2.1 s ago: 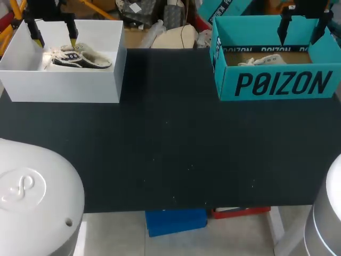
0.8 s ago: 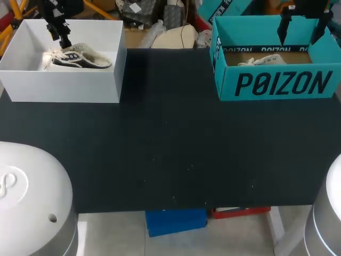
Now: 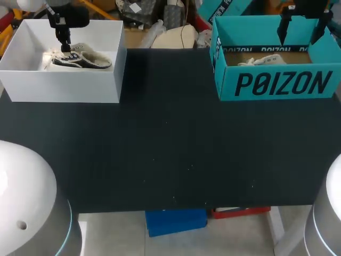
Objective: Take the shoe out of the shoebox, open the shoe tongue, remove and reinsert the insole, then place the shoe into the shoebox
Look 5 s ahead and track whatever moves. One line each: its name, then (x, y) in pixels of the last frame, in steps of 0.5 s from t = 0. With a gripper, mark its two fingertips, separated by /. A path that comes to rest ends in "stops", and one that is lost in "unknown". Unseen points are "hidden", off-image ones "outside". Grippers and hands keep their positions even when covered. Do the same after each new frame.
black and white canvas shoe: (78, 61) (78, 61) (78, 61) (78, 61) (77, 55) (74, 28) (109, 18) (136, 53) (144, 81) (152, 110) (158, 133)
robot's left gripper: (69, 44)/(69, 55) (73, 50)/(72, 58) (76, 63)/(74, 68) (76, 69)/(76, 71) (77, 57)/(77, 57) (79, 29)/(79, 30) (115, 23)/(115, 23) (142, 62)/(143, 63) (150, 104)/(150, 104) (155, 129)/(155, 130) (162, 131)/(161, 139)

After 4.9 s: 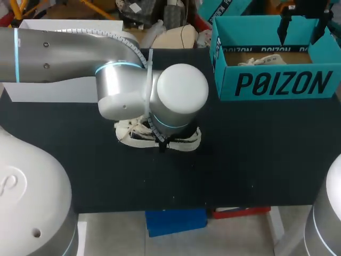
robot's left gripper: (160, 134)/(160, 137) (166, 110)/(169, 132) (153, 96)/(150, 118) (135, 89)/(128, 109) (133, 90)/(127, 110) (132, 88)/(123, 109) (117, 89)/(111, 111) stops
robot's right gripper: (283, 44)/(310, 43) (283, 44)/(310, 43) (283, 44)/(310, 43) (283, 44)/(310, 43) (283, 44)/(310, 43) (283, 44)/(310, 43) (277, 46)/(303, 44) (240, 70)/(262, 58) (214, 93)/(227, 74) (217, 97)/(223, 75) (200, 121)/(207, 99)

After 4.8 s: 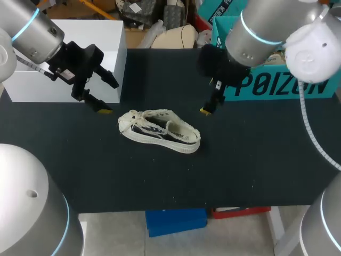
black and white canvas shoe: (159, 131) (159, 131) (159, 131) (159, 131) (159, 131) (159, 131) (159, 131) (159, 131) (161, 130) (169, 131) (175, 133)
robot's right gripper: (203, 112)/(211, 90) (200, 121)/(207, 99) (195, 126)/(204, 104) (193, 144)/(206, 123) (194, 147)/(206, 128) (194, 147)/(208, 129) (187, 146)/(200, 129) (182, 149)/(193, 132) (186, 146)/(194, 131) (197, 145)/(203, 130) (206, 143)/(209, 127)

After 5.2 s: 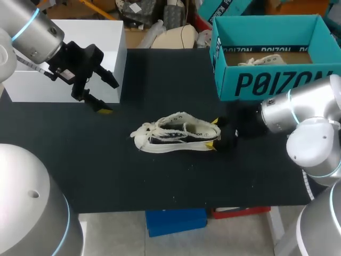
robot's left gripper: (117, 90)/(111, 111) (117, 90)/(111, 112) (117, 90)/(111, 111) (117, 90)/(111, 111) (117, 90)/(111, 111) (124, 80)/(125, 101) (128, 81)/(134, 101) (132, 92)/(150, 109) (128, 95)/(155, 103) (143, 113)/(172, 114) (158, 122)/(185, 127)
robot's right gripper: (206, 145)/(209, 129) (202, 151)/(206, 135) stops

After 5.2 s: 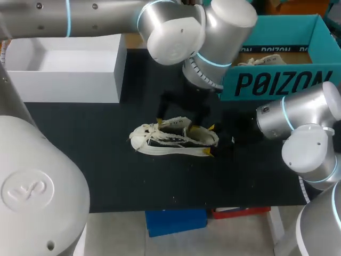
robot's left gripper: (160, 123)/(187, 129) (159, 131)/(184, 138) (161, 130)/(175, 137) (171, 133)/(172, 133) (168, 119)/(169, 119) (148, 118)/(148, 118) (131, 118)/(144, 121) (117, 122)/(142, 127) (114, 125)/(139, 130) (129, 110)/(153, 119) (158, 109)/(162, 111)

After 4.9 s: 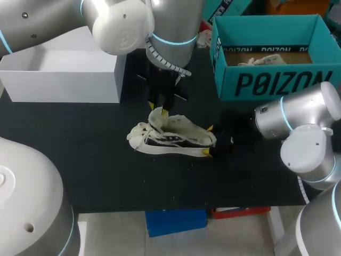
robot's left gripper: (155, 108)/(163, 112) (161, 110)/(161, 110) (171, 114)/(171, 114) (174, 115)/(174, 115) (180, 115)/(180, 115) (177, 126)/(177, 126) (177, 130)/(177, 130) (182, 136)/(182, 136) (181, 146)/(181, 146) (180, 149)/(180, 149) (180, 150)/(180, 150)

